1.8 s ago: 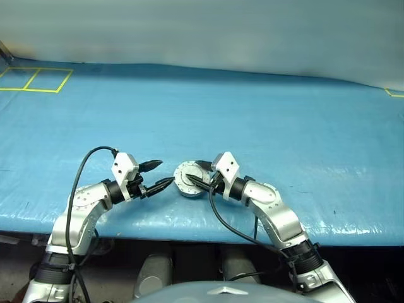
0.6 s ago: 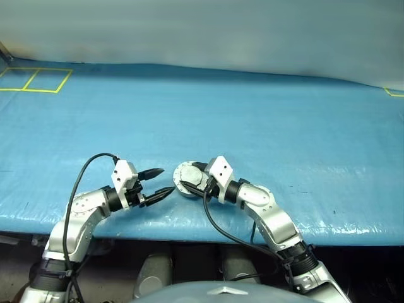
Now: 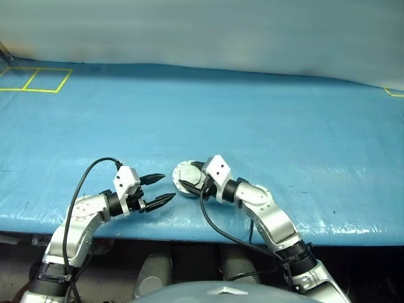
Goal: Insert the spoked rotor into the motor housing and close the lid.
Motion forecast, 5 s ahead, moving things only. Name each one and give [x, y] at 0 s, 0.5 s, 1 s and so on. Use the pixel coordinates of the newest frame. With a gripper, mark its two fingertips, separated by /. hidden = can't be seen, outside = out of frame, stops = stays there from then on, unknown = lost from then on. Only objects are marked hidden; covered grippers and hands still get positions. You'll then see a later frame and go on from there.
round silver motor housing with lid: [191, 178] [191, 178] [191, 178] [191, 178] [192, 178] [193, 178] [193, 177] [193, 177] [192, 174] [201, 154] [198, 130]
left gripper: [166, 175]/[176, 193] [167, 176]/[178, 194] [172, 173]/[178, 181] [178, 174]/[179, 175] [179, 174]/[180, 175] [180, 174]/[181, 175] [180, 174]/[181, 175] [179, 174]/[181, 175] [177, 162]/[179, 162] [163, 148]/[166, 140] [176, 148]/[179, 140]
right gripper: [191, 163]/[179, 180] [191, 162]/[179, 180] [191, 163]/[179, 180] [191, 163]/[179, 180] [202, 158]/[187, 173] [215, 158]/[198, 164] [209, 170]/[201, 170] [204, 182]/[203, 175] [203, 179]/[202, 172] [213, 158]/[212, 151] [213, 136]/[212, 129]

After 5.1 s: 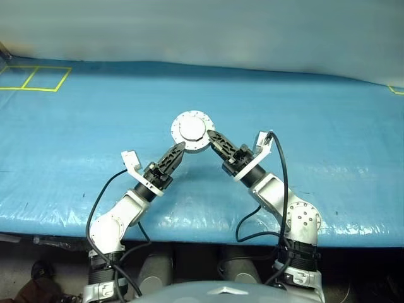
round silver motor housing with lid: [193, 131] [185, 141] [180, 149] [163, 148] [132, 144] [122, 144] stops
left gripper: [182, 151]/[185, 142] [183, 150]/[186, 137] [183, 150]/[187, 136] [166, 149]/[168, 136] [135, 143]/[133, 129] [105, 145]/[100, 131] [104, 134]/[110, 132] [161, 125]/[183, 141] [182, 149]/[197, 172] [180, 147]/[196, 170] [179, 146]/[194, 167]
right gripper: [208, 138]/[207, 130] [201, 146]/[199, 139] [200, 148]/[197, 140] [205, 144]/[202, 134] [207, 145]/[203, 136] [208, 146]/[200, 141] [222, 143]/[208, 146] [242, 144]/[224, 156] [248, 148]/[228, 164] [245, 149]/[226, 166] [242, 150]/[223, 167]

